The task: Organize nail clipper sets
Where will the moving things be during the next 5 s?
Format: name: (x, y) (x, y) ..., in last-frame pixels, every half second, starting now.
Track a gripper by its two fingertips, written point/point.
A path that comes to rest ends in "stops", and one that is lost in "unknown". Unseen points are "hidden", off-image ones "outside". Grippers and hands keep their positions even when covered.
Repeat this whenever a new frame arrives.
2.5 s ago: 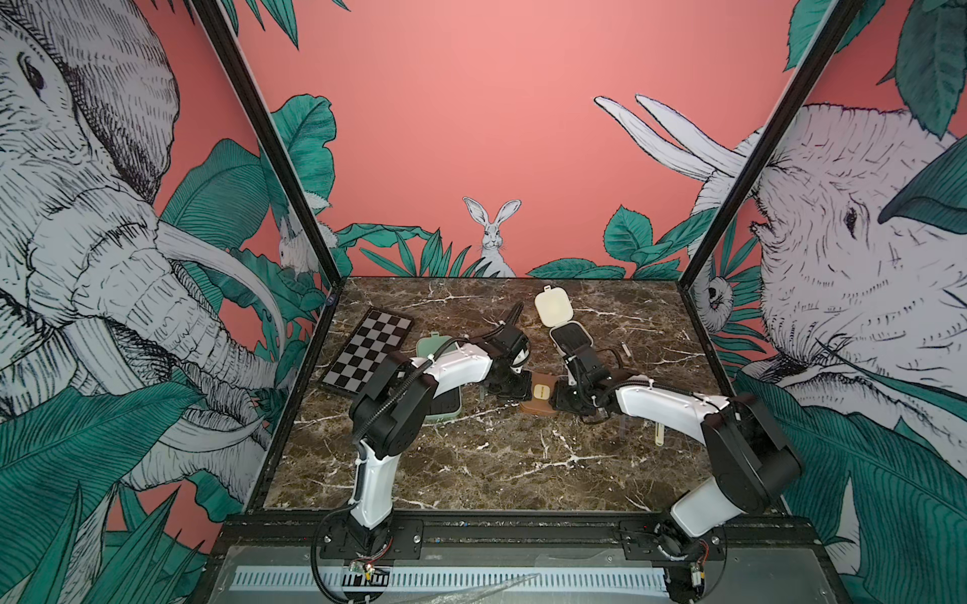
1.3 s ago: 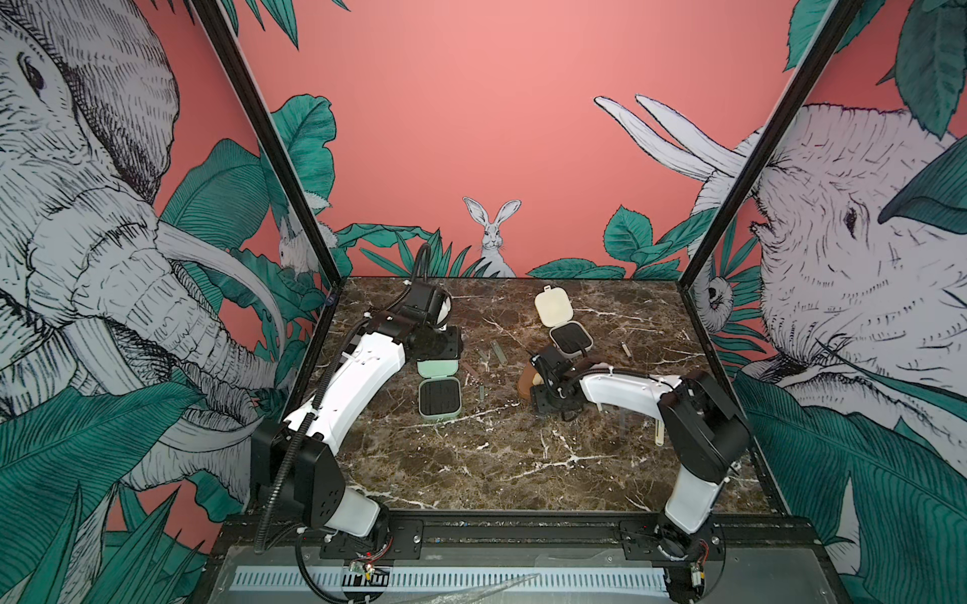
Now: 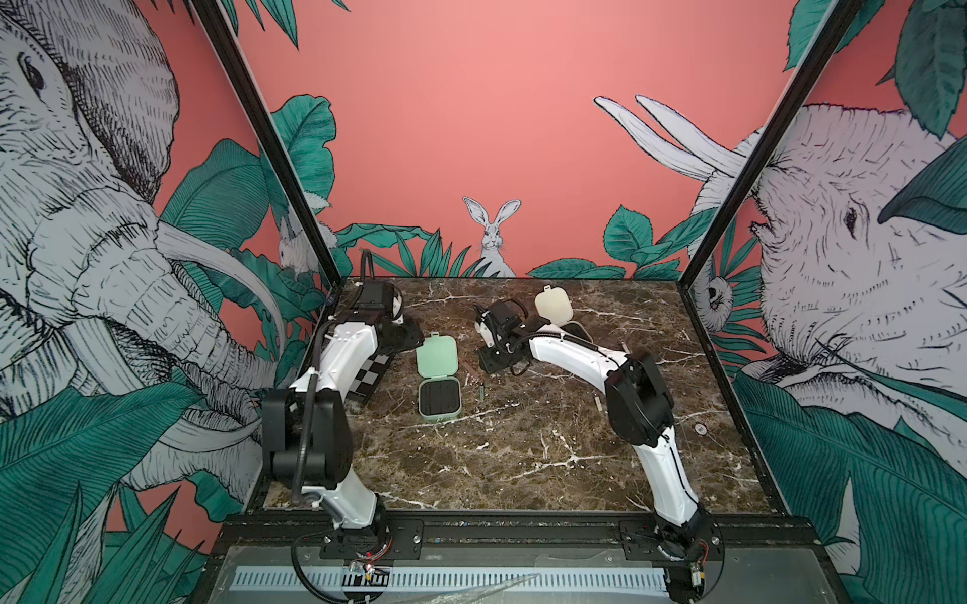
left gripper: (423, 343)/(420, 332) (422, 371)/(419, 361) (423, 379)/(420, 368) (423, 382)/(420, 371) (422, 382)/(419, 371) (441, 378)/(436, 367) (462, 358)/(456, 349) (471, 348)/(464, 341) (473, 346)/(465, 340) (478, 344)/(471, 339) (485, 334)/(479, 328)
right gripper: (488, 374)/(482, 364) (479, 379)/(473, 371) (470, 381)/(464, 373) (466, 382)/(460, 374) (471, 383)/(465, 376) (482, 376)/(476, 367) (489, 372)/(483, 363) (485, 370)/(481, 361) (480, 368)/(478, 360) (490, 355)/(489, 349) (495, 341)/(496, 334)

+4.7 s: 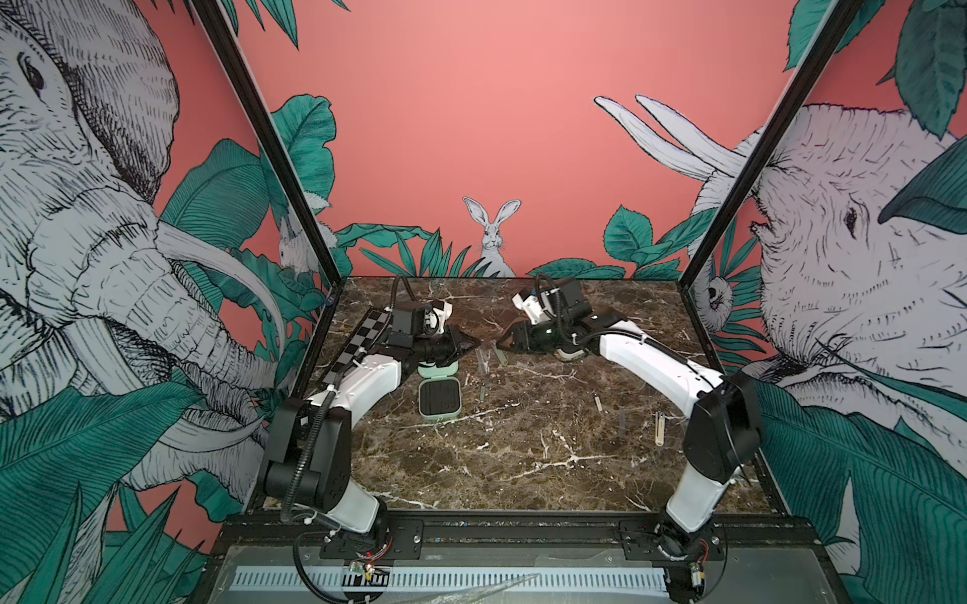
left gripper: (482, 343)/(474, 338) (487, 329)/(482, 322) (489, 322)/(485, 314) (489, 317)/(485, 313) (489, 316)/(485, 311) (479, 317)/(474, 310) (434, 342)/(427, 333) (444, 404)/(441, 390) (448, 394)/(440, 380) (429, 384)/(419, 370) (423, 378)/(413, 364)
right gripper: (497, 347)/(497, 341) (493, 336)/(495, 329) (489, 328)/(493, 320) (486, 325)/(491, 317) (485, 325)/(489, 316) (488, 331)/(494, 323) (508, 359)/(511, 353) (507, 371)/(512, 365) (499, 370)/(499, 363) (484, 382)/(477, 373) (470, 393)/(462, 384)

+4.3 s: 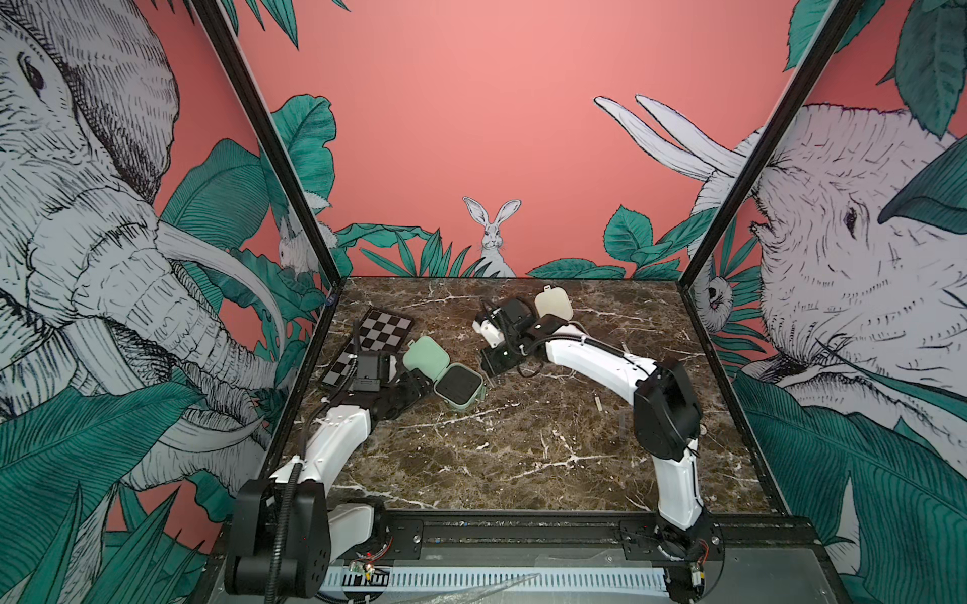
left gripper: (432, 387)/(422, 373) (425, 380)/(415, 367) (418, 374)/(409, 361) stops
right gripper: (489, 377)/(483, 368) (476, 388)/(468, 379) (462, 399)/(453, 390) (459, 402)/(450, 393) (459, 402)/(450, 393) (459, 403)/(450, 394) (458, 403)/(449, 394) (457, 402)/(448, 393) (451, 402)/(442, 393) (460, 410)/(451, 401) (476, 391)/(468, 383)

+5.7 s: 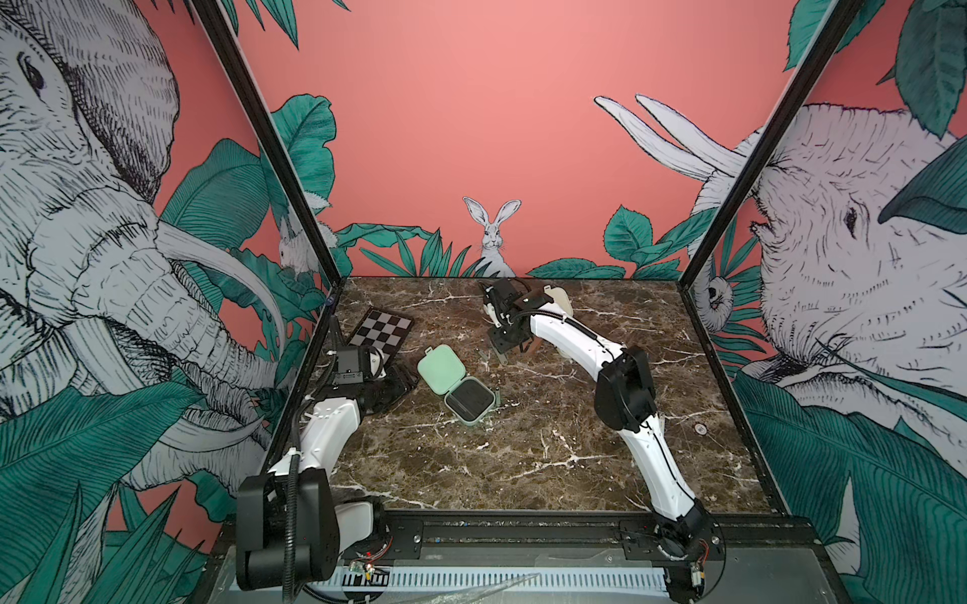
green nail clipper: (499, 352) (496, 354) (493, 360) (488, 369) (472, 391) (469, 400) stops
right gripper: (500, 355)/(493, 347) (498, 359)/(490, 352) (495, 366)/(487, 358) (491, 373)/(483, 365) (475, 396)/(467, 389) (473, 406)/(464, 398) stops

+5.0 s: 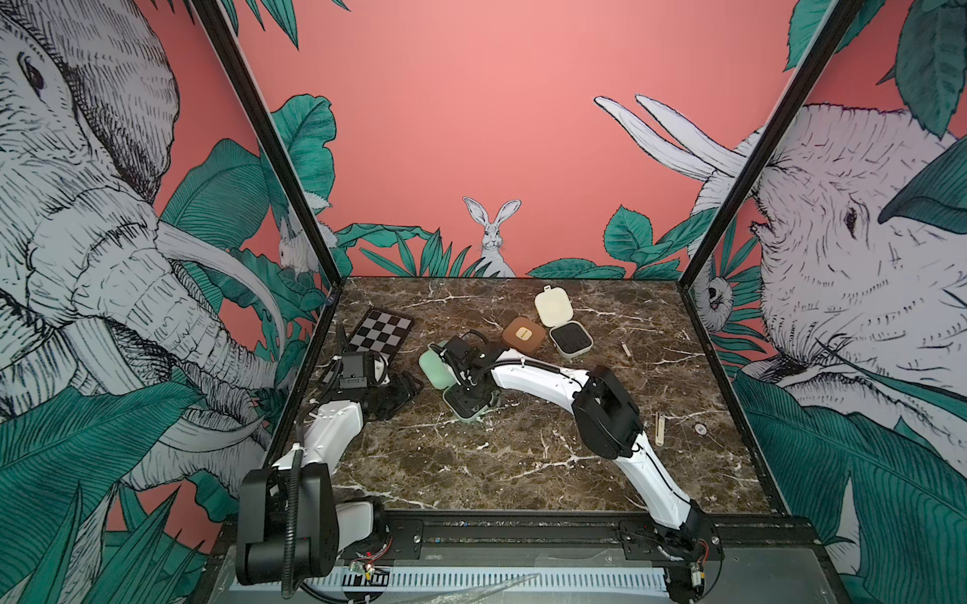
left gripper: (423, 385)/(414, 374) (423, 385)/(414, 374) (422, 385)/(413, 374) (425, 387)/(416, 377) (427, 388)/(418, 377) (429, 388)/(420, 377) (429, 388)/(420, 377) (429, 388)/(420, 377) (429, 388)/(420, 377) (435, 384)/(422, 374) (451, 369)/(429, 358)
right gripper: (474, 405)/(464, 397) (470, 397)/(456, 390) (489, 366)/(478, 358) (499, 379)/(488, 371) (500, 383)/(489, 375) (500, 395)/(489, 386) (498, 396)/(488, 388) (503, 393)/(494, 385) (507, 389)/(499, 383) (506, 387)/(502, 381) (497, 381)/(494, 376)

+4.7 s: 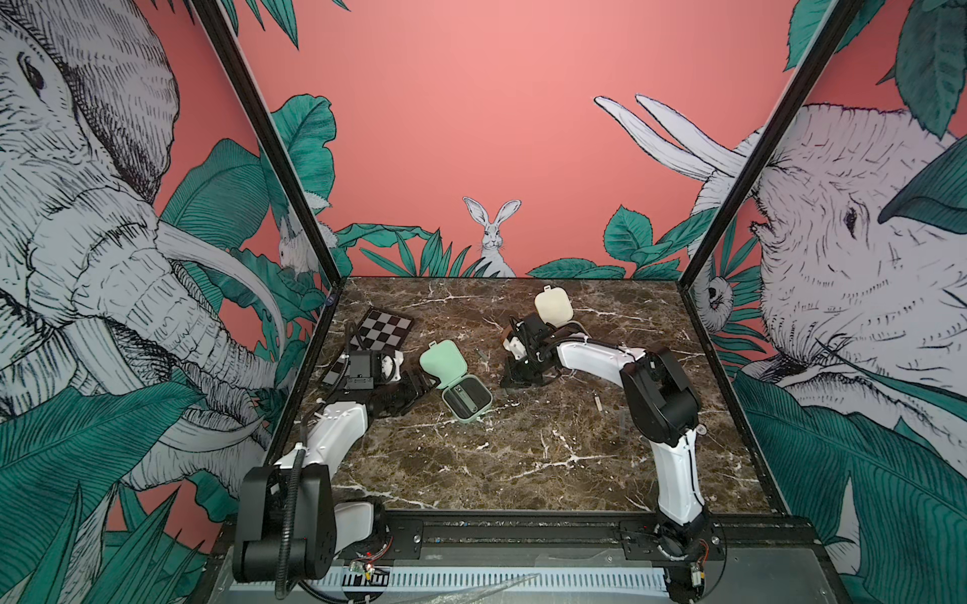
slim green manicure tool: (502, 387) (489, 377) (481, 384) (473, 391) stops
left gripper: (440, 381)/(423, 371) (459, 361)/(432, 349) (458, 366)/(432, 354) (457, 372)/(432, 358) stops
right gripper: (505, 387)/(502, 381) (493, 377)/(489, 373) (484, 384)/(481, 379) (476, 391)/(472, 385) (473, 392)/(469, 386) (470, 393)/(466, 387) (470, 394)/(465, 388) (473, 388)/(468, 382) (474, 385)/(470, 379) (470, 396)/(465, 390) (474, 399)/(468, 393)

